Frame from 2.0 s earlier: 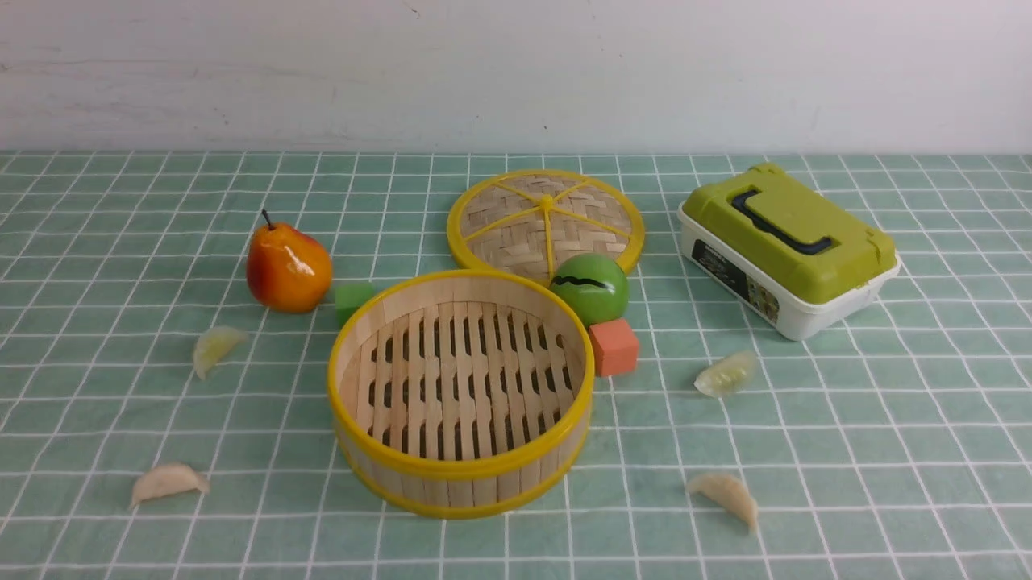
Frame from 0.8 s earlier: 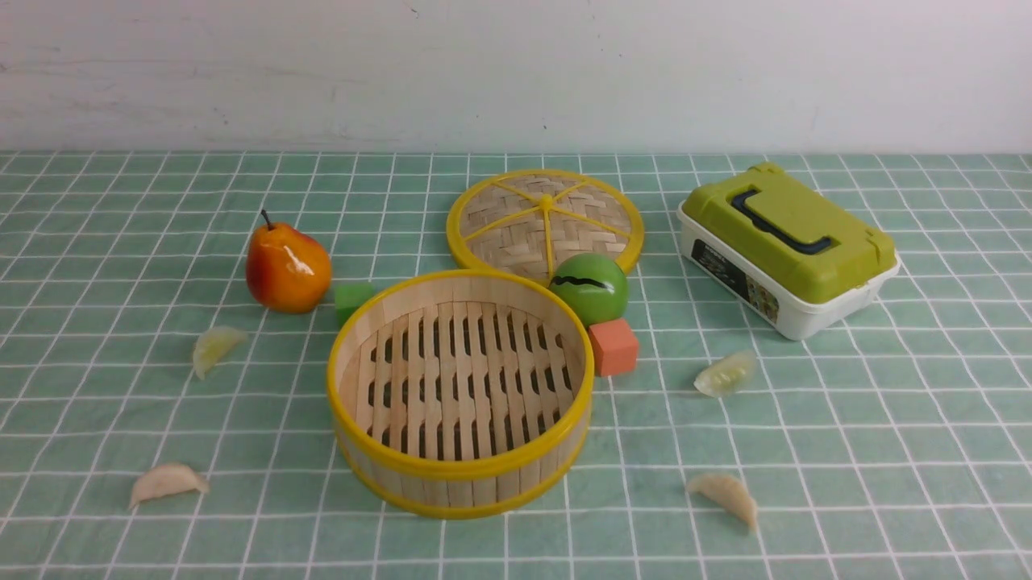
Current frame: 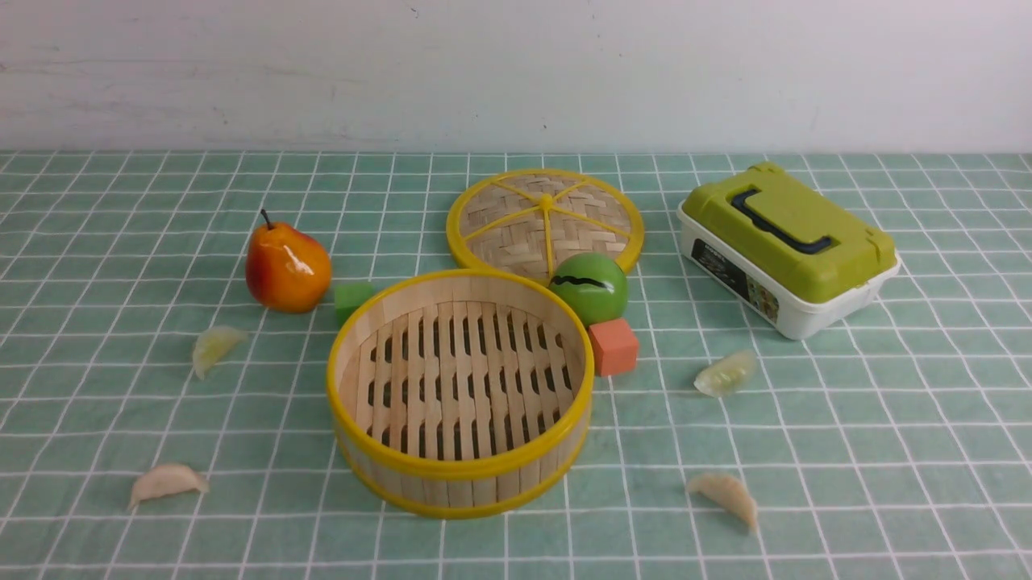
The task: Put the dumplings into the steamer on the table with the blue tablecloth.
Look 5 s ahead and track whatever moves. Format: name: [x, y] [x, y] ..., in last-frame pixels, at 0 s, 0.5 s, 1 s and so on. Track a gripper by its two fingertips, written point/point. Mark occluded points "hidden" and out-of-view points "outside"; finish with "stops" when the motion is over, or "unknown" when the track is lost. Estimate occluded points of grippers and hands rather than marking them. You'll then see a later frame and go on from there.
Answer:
pale green dumpling: [216, 348] [216, 348] [216, 348] [216, 348] [280, 342] [360, 335] [411, 332] [418, 335] [426, 339] stops
beige dumpling: [168, 483] [168, 483] [168, 483] [168, 483] [168, 483] [168, 483] [167, 481] [164, 475] [161, 470] [156, 462] [156, 453]
robot's left gripper: outside outside [175, 354]/[175, 354] [191, 285]/[232, 290] [211, 344]/[233, 349] [356, 217]/[382, 212] [421, 333]/[451, 335] [280, 314]/[332, 333] [156, 475]/[198, 498] [162, 438]/[199, 455] [158, 442]/[207, 459]
robot's right gripper: outside outside [933, 514]/[935, 513] [858, 526]/[860, 525] [854, 524]/[857, 523] [846, 513]/[851, 511] [842, 513]/[847, 511] [843, 520]/[848, 518] [838, 525]/[844, 523] [827, 525]/[833, 522] [825, 526]/[832, 523]

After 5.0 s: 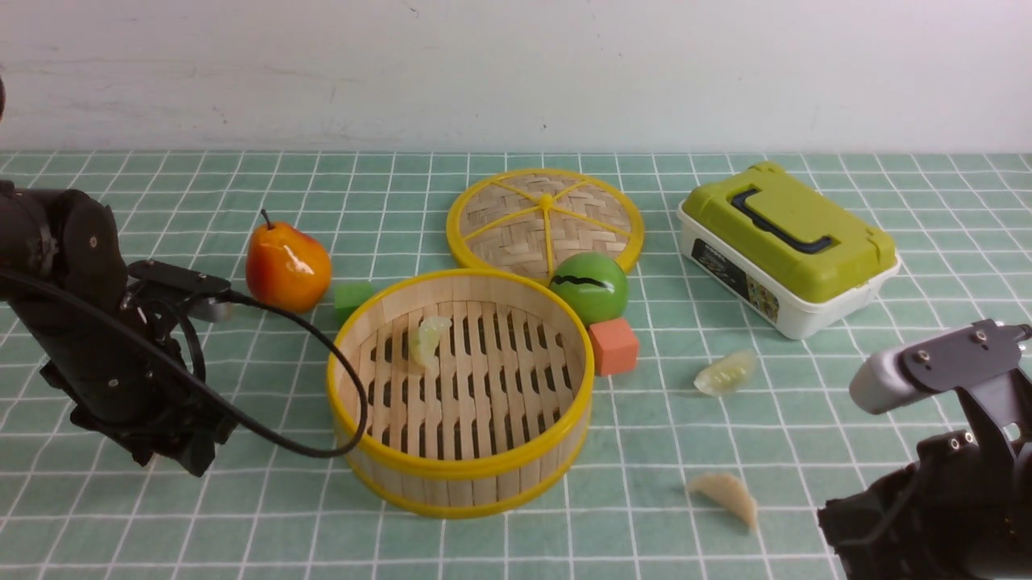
beige dumpling: [156, 453] [147, 451] [150, 452] [167, 449] [166, 440] [163, 432] [161, 420] [282, 321] [397, 405] [412, 395] [416, 395]
robot's left gripper: [158, 442]/[207, 459] [147, 393]/[199, 408] [152, 442]/[199, 437] [148, 412]/[197, 400] [136, 454]/[189, 432] [130, 454]/[193, 438] [148, 438]/[164, 435] [279, 322]/[296, 321] [402, 415]/[422, 414] [392, 344]/[454, 346] [168, 317]/[168, 317]
robot's right gripper: [825, 526]/[832, 523] [824, 527]/[831, 524] [823, 534]/[831, 530] [815, 533]/[825, 529] [813, 536]/[824, 531] [811, 537]/[824, 532] [809, 543]/[821, 537] [809, 536]/[821, 530] [809, 543]/[822, 536] [786, 464]/[824, 439] [705, 488]/[741, 461]

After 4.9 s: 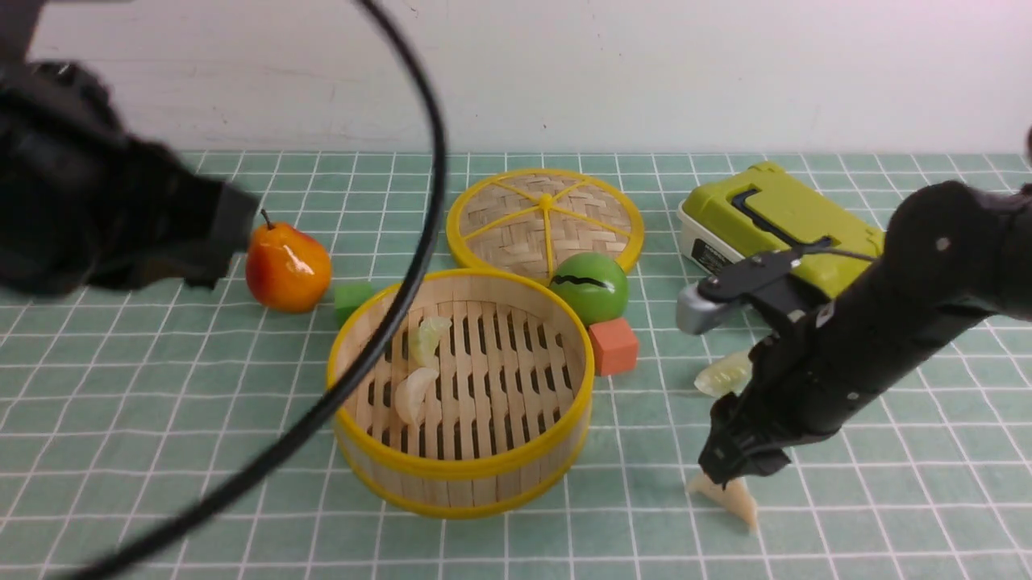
beige dumpling: [726, 496] [643, 447] [561, 399] [479, 350] [474, 346] [474, 346] [474, 346] [474, 346] hidden hidden [474, 346]
pale green dumpling: [726, 374] [726, 374] [726, 374] [726, 374] [726, 374] [721, 366] [713, 364] [680, 312] [518, 384] [467, 407] [463, 406]
robot's left gripper: [226, 244]/[226, 244] [19, 558]/[19, 558] [47, 492]/[48, 492] [50, 488]/[50, 488] [52, 483]/[54, 483] stops
robot's right gripper: [712, 467]/[751, 440] [707, 495]/[723, 485] [481, 300]/[501, 295] [467, 340]/[506, 334] [682, 340]/[741, 332] [682, 372]/[739, 370] [670, 364]/[720, 362] [684, 326]/[712, 328] [460, 361]/[488, 364] [440, 373]/[490, 382] [585, 155]/[611, 150]

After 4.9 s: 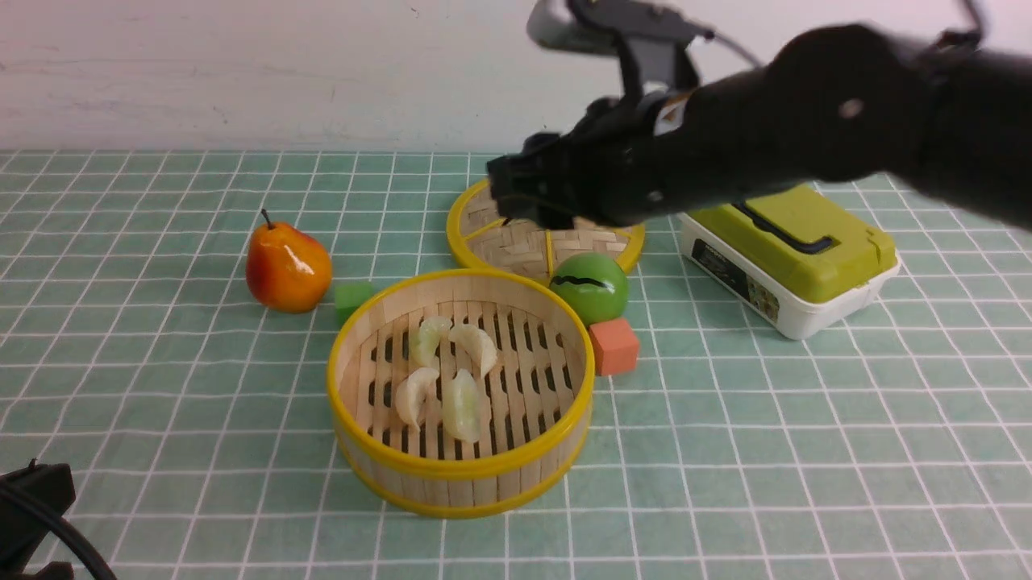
robot's left gripper: [50, 483]/[59, 484] [50, 484]/[59, 484] [49, 484]/[60, 484] [48, 484]/[61, 485] [46, 485]/[62, 486] [42, 489]/[60, 490] [37, 510]/[58, 511] outside outside outside outside
robot's right gripper: [499, 201]/[540, 201] outside outside outside outside outside stops

